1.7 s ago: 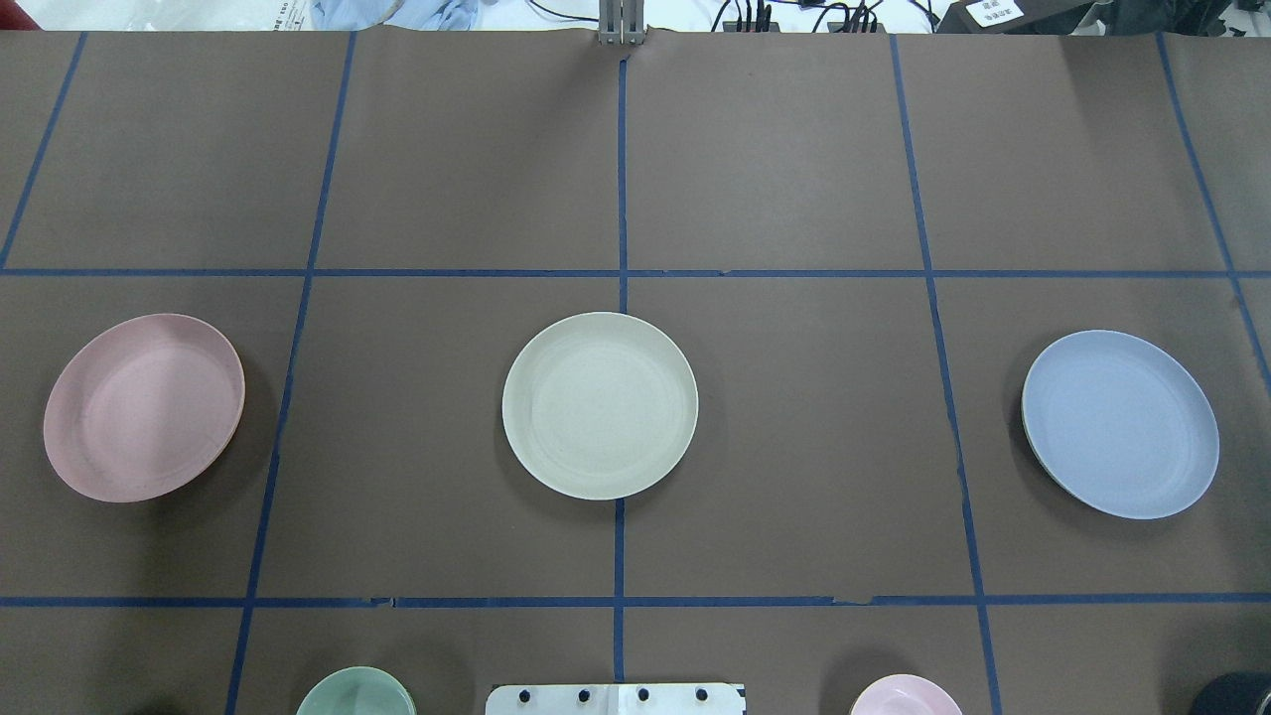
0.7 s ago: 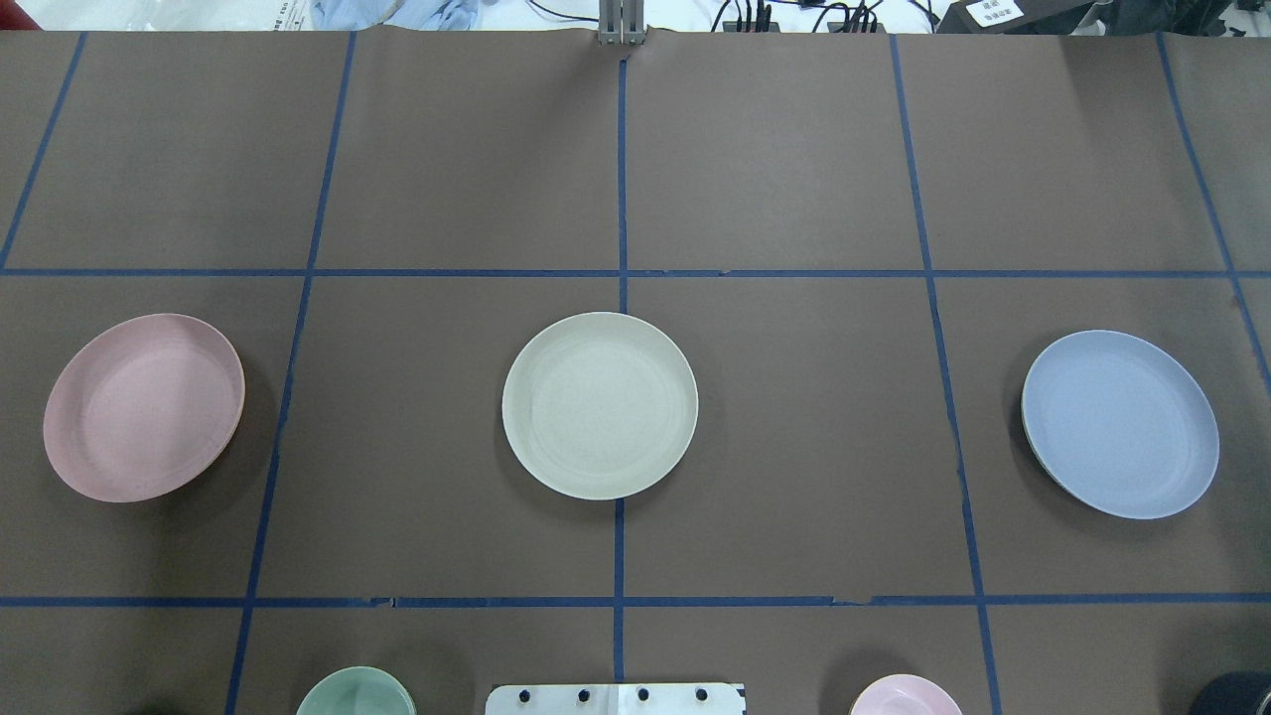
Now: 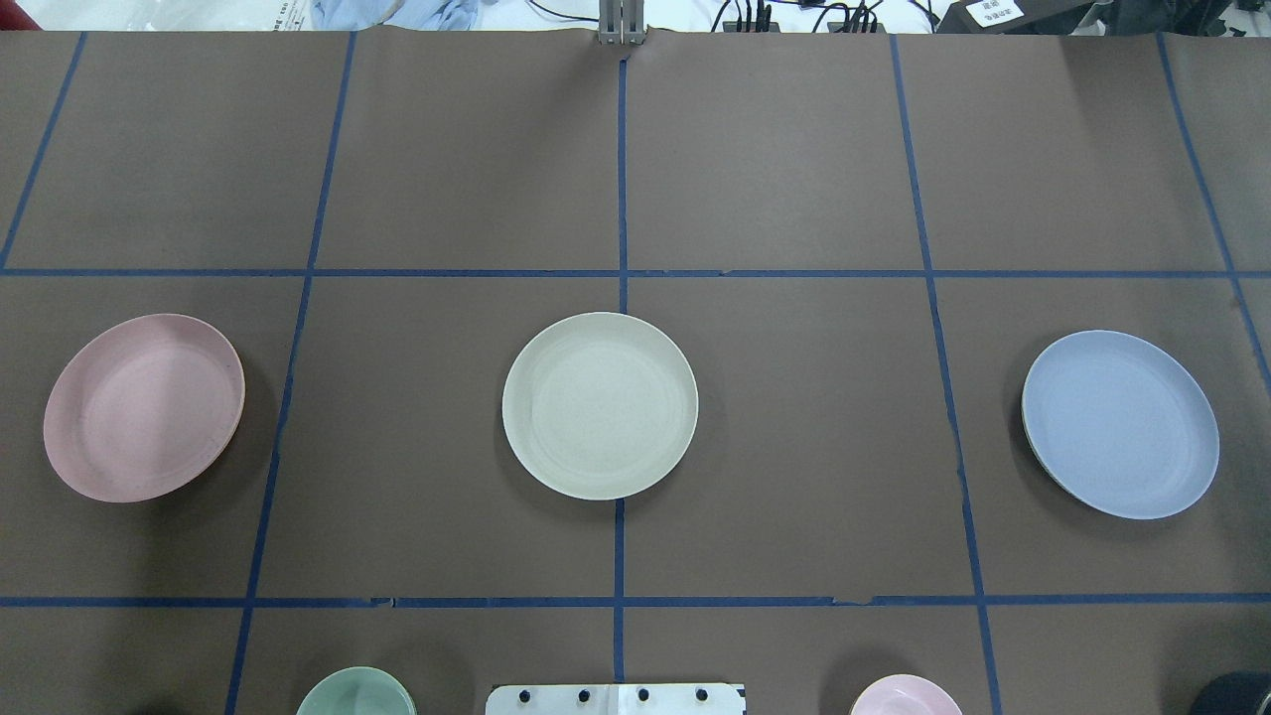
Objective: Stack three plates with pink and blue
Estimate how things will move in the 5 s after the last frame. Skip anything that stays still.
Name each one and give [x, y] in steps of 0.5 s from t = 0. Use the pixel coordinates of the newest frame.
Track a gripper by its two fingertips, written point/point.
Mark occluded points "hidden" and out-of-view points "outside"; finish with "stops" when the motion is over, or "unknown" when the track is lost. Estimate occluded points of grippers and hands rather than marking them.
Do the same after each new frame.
pink plate: [145, 407] [145, 407] [145, 407] [146, 409] [153, 418] [182, 425] [347, 408] [465, 400] [520, 401] [576, 403] [600, 403]
robot's left gripper: outside outside outside/[48, 351] [26, 367]/[75, 382] [54, 384]/[78, 392] [88, 400]/[90, 400] [204, 372]/[207, 371] [419, 411]/[422, 410] [495, 411]/[498, 410] [505, 408]/[511, 408] [475, 385]/[538, 377]
robot's right gripper: outside outside outside outside outside outside outside [1224, 334]/outside [1217, 354]/outside [1219, 380]/outside [1200, 396]/[1259, 397]

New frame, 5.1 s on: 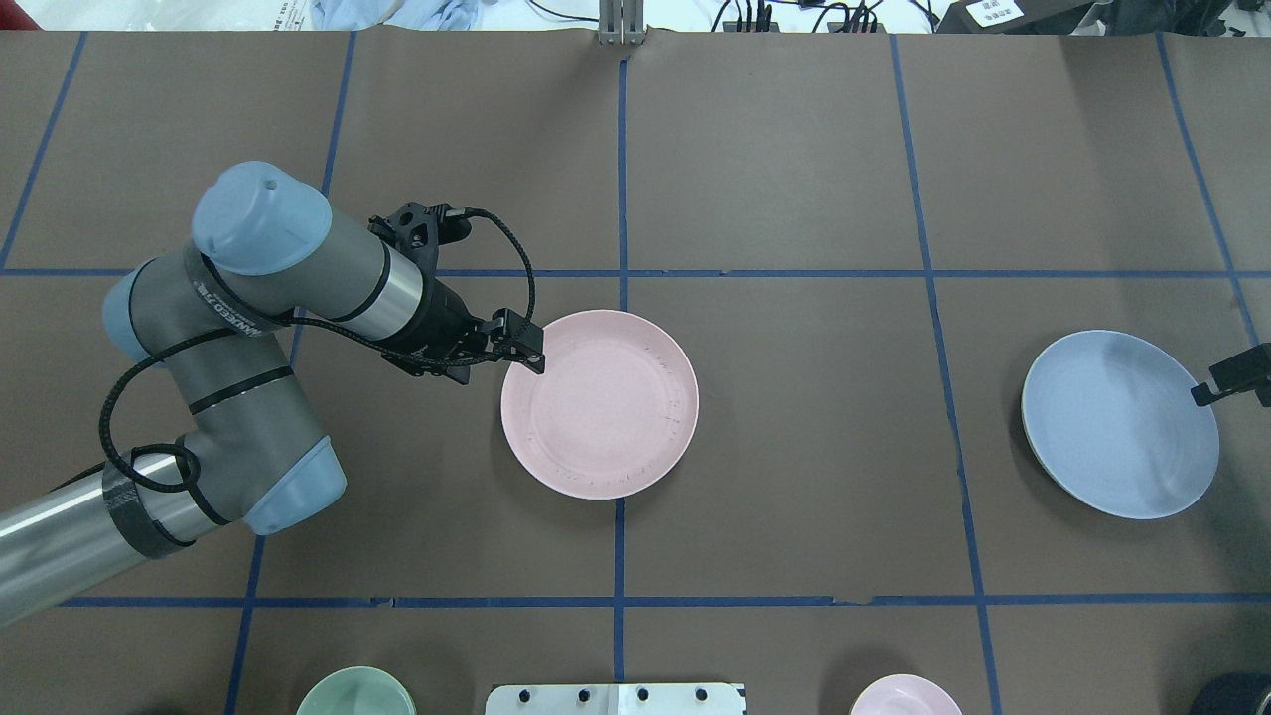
blue plate: [1120, 423] [1120, 423] [1120, 423] [1094, 420] [984, 336] [748, 321] [630, 376] [602, 402] stops
robot's left gripper: [469, 373]/[537, 364] [459, 354]/[527, 344] [455, 351]/[523, 340] [440, 336]/[509, 323] [354, 302]/[421, 294] [239, 268]/[306, 271] [198, 257]/[265, 263] [196, 257]/[263, 263] [169, 248]/[235, 260] [15, 203]/[83, 228] outside
robot's right gripper: [1196, 399]/[1256, 399] [1179, 411]/[1239, 408] [1172, 418]/[1221, 415] [1182, 415]/[1185, 415] [1095, 344]/[1098, 344] [839, 343]/[842, 345] [709, 419]/[712, 421] [700, 423]/[705, 425] [724, 367]/[780, 396] [892, 307]/[960, 327] [1110, 256]/[1184, 261]

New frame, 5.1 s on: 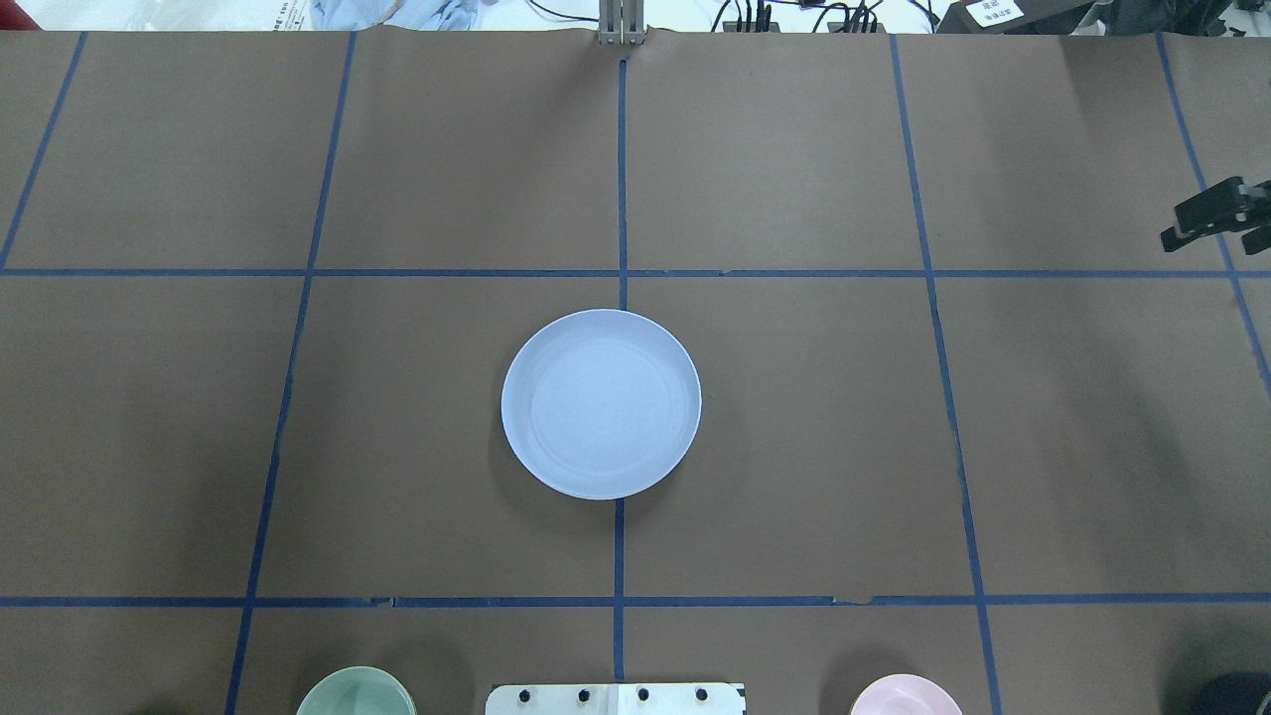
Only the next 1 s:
robot's right gripper: [1164, 246]/[1239, 248] outside outside

